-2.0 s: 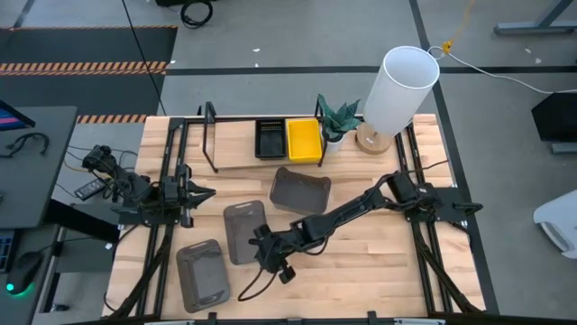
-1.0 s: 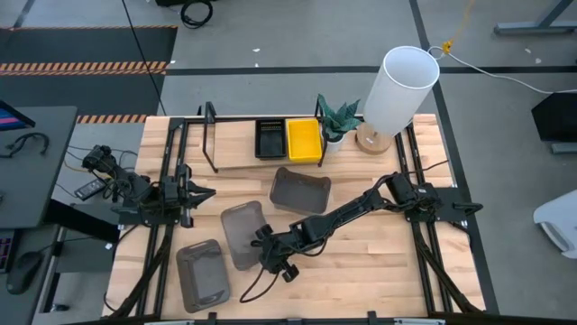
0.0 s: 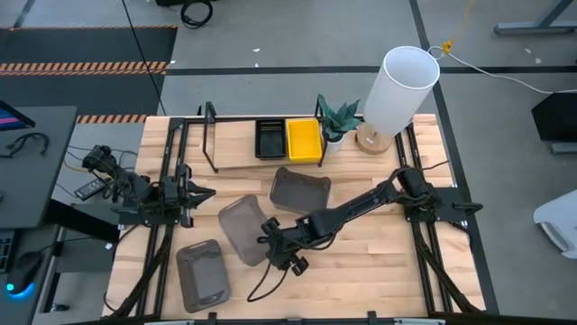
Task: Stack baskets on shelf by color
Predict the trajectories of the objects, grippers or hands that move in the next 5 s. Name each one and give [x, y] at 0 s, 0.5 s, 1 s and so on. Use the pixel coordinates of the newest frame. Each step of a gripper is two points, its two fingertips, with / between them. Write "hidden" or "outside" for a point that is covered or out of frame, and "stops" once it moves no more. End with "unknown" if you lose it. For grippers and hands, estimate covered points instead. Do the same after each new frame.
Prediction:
translucent gray basket: [246, 230] [253, 224] [268, 210] [284, 204] [296, 194] [303, 181] [307, 190] [302, 209] [297, 215] [295, 218] [295, 220]
translucent gray basket: [300, 191] [300, 191] [300, 191] [300, 191] [300, 191] [300, 191] [303, 195] [300, 211] [298, 221] stops
robot's right gripper: [271, 255]/[271, 255] [281, 248]/[281, 247] [297, 229]/[297, 229] [320, 208]/[320, 208] [329, 201]/[328, 201] [335, 182]/[335, 182] [339, 190]/[339, 190] [338, 215]/[338, 215] [329, 232]/[328, 232] stops

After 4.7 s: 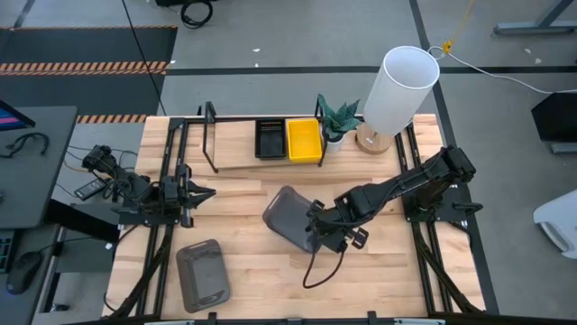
robot's right gripper: [329, 233]/[328, 233] [328, 235]/[326, 233] [325, 230]/[319, 225] [320, 240]/[315, 236] [317, 241]/[313, 234] [342, 234]/[340, 228] [348, 218]/[346, 212] [363, 209]/[361, 202] [378, 215]/[375, 209] [382, 214]/[379, 208] [390, 212]/[387, 207]

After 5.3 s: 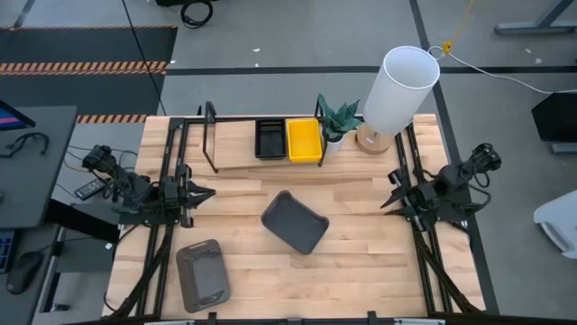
robot's left gripper: [214, 191]/[214, 193] [214, 190]/[214, 193] [214, 191]/[214, 193] [211, 187]/[211, 188] [220, 198]/[220, 198] [232, 251]/[232, 251] [224, 279]/[224, 279] [233, 296]/[233, 296] [217, 293]/[219, 299] [211, 301]/[215, 317] [205, 299]/[208, 310]
robot's right gripper: [386, 214]/[383, 208] [375, 223]/[372, 217] stops

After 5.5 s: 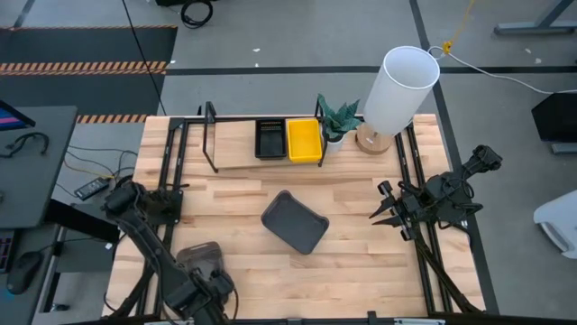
translucent gray basket: [295, 222] [295, 222] [295, 222] [295, 222] [295, 222] [295, 222] [295, 222] [295, 222] [274, 227] [256, 232] [251, 234]
translucent gray basket: [295, 223] [295, 223] [295, 223] [295, 223] [295, 223] [295, 223] [295, 223] [295, 223] [274, 228] [256, 233] [251, 235]
translucent gray basket: [203, 277] [203, 278] [203, 278] [208, 271] [221, 253] [238, 240] [261, 234] [285, 228] [264, 227] [252, 227] [251, 229]
robot's left gripper: [209, 306]/[213, 314] [213, 306]/[219, 318] [214, 308]/[218, 318] [235, 299]/[235, 300] [254, 277]/[254, 278] [271, 249]/[271, 249] [309, 225]/[310, 225] [314, 235]/[315, 235] [297, 234]/[298, 234] [277, 245]/[278, 245] [270, 251]/[275, 257]

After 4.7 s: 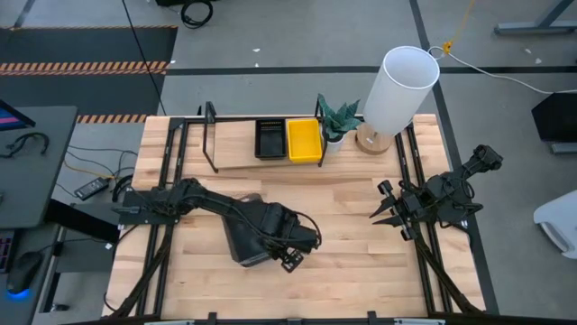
translucent gray basket: [250, 234] [252, 234] [252, 232] [251, 227] [251, 226] [250, 224] [245, 216] [241, 212] [241, 212] [241, 211] [227, 187]
translucent gray basket: [250, 235] [252, 235] [252, 233] [251, 228] [251, 227] [250, 225] [245, 217] [241, 213] [241, 213] [241, 212] [227, 188]
translucent gray basket: [249, 227] [252, 230] [252, 230] [251, 225] [251, 224] [250, 222] [245, 216] [241, 211] [241, 211] [241, 210] [227, 186]
robot's left gripper: [273, 250]/[275, 252] [267, 255]/[273, 265] [264, 263]/[269, 276] [271, 254]/[274, 265] [265, 267]/[266, 275] [262, 261]/[262, 263] [240, 249]/[240, 249] [231, 242]/[232, 244] [242, 234]/[244, 248] [236, 240]/[237, 246] [222, 224]/[222, 225]

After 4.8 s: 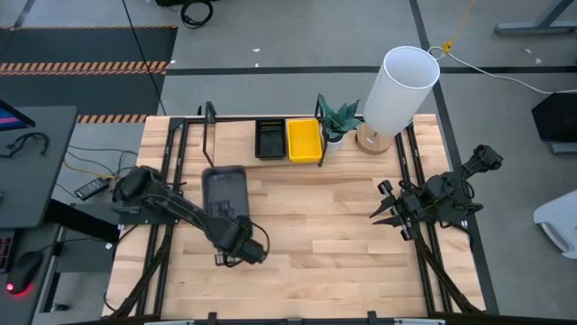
translucent gray basket: [226, 198] [229, 165] [231, 132] stops
translucent gray basket: [226, 199] [229, 166] [231, 133] stops
translucent gray basket: [226, 197] [228, 163] [231, 130] [232, 132] stops
robot's left gripper: [223, 232]/[223, 233] [228, 193]/[228, 193] [230, 160]/[230, 161] [231, 159]/[231, 160] [229, 152]/[230, 163] [244, 138]/[245, 147] [253, 128]/[255, 135] [251, 155]/[253, 163] [236, 197]/[234, 205] [223, 208]/[220, 215] [219, 212]/[215, 217]

